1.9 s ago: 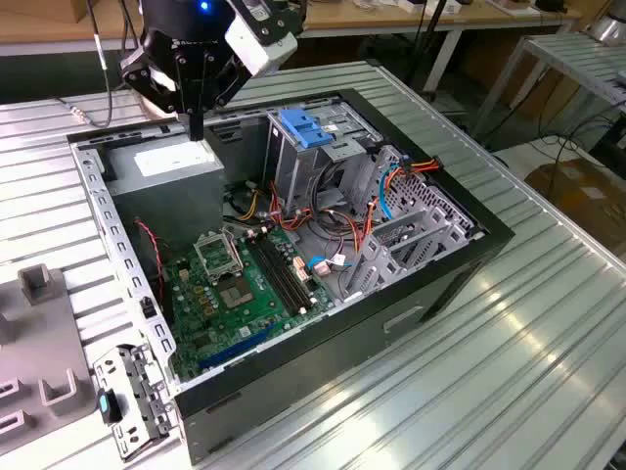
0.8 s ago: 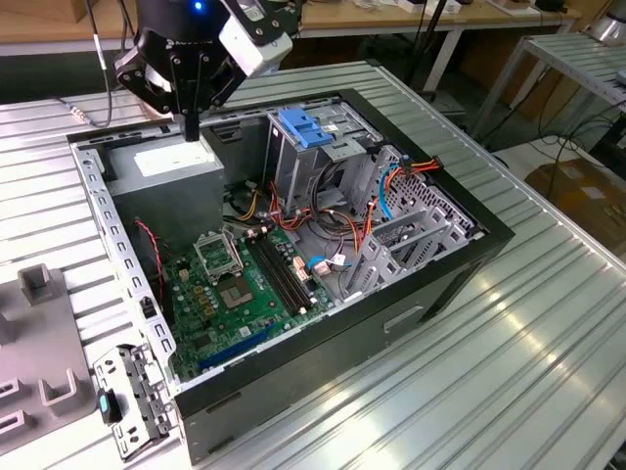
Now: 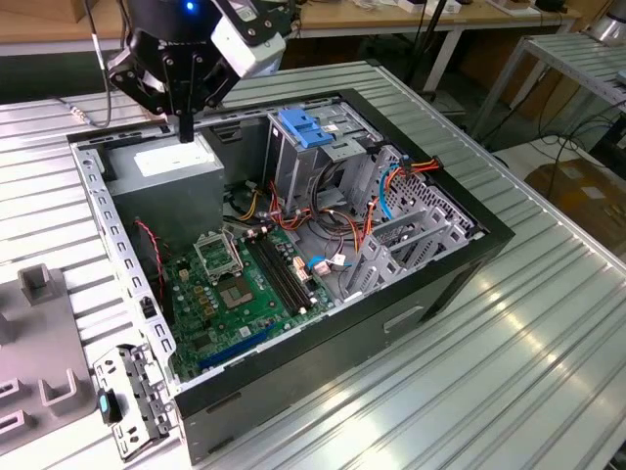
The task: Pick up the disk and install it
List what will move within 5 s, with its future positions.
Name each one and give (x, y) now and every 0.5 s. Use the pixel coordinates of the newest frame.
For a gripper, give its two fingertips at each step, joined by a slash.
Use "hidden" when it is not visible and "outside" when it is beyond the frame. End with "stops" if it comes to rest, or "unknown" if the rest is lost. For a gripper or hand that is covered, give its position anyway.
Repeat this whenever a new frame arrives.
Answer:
gripper: (189, 142)/(188, 143) (183, 144)/(183, 144) (178, 145)/(177, 145) (174, 146)/(173, 146) (167, 147)/(166, 147) (162, 148)/(162, 148) (155, 150)/(154, 150) (150, 151)/(149, 151) (144, 152)/(144, 152) (140, 153)/(139, 153) (134, 154)/(134, 155)

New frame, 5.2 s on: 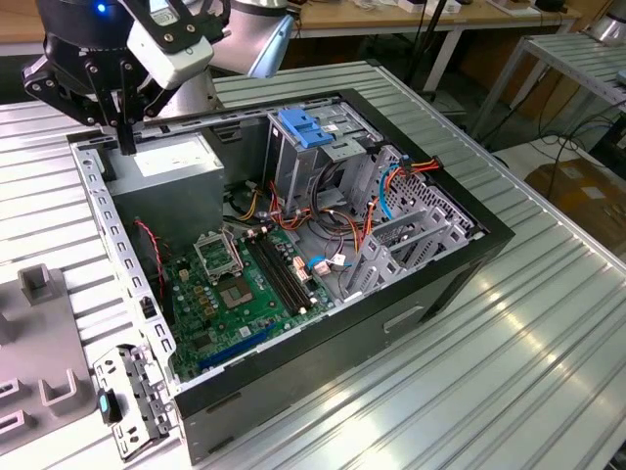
gripper: (132, 155)/(131, 155) (126, 156)/(125, 156) (120, 158)/(119, 158) (115, 159)/(114, 159) (109, 160)/(108, 160) (102, 161)/(102, 161) (95, 163)/(94, 163) (89, 164)/(88, 164) (82, 166)/(81, 166) (77, 167)/(76, 167) (70, 168)/(70, 168)

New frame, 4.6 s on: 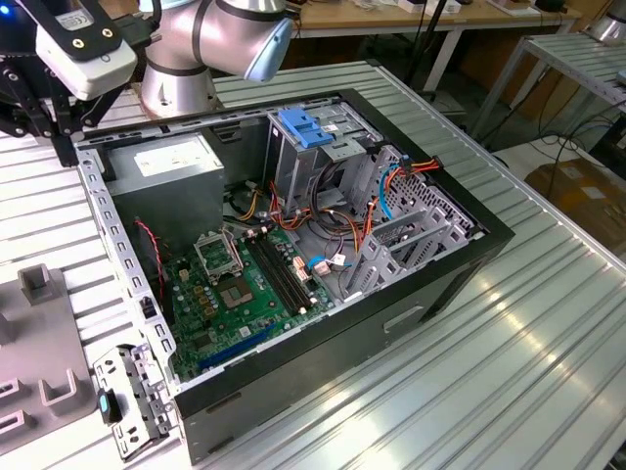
gripper: (76, 167)/(75, 167) (69, 168)/(69, 169) (64, 170)/(63, 170) (57, 171)/(56, 171) (49, 173)/(48, 173) (29, 176)/(28, 176) (9, 177)/(8, 177) outside outside stops

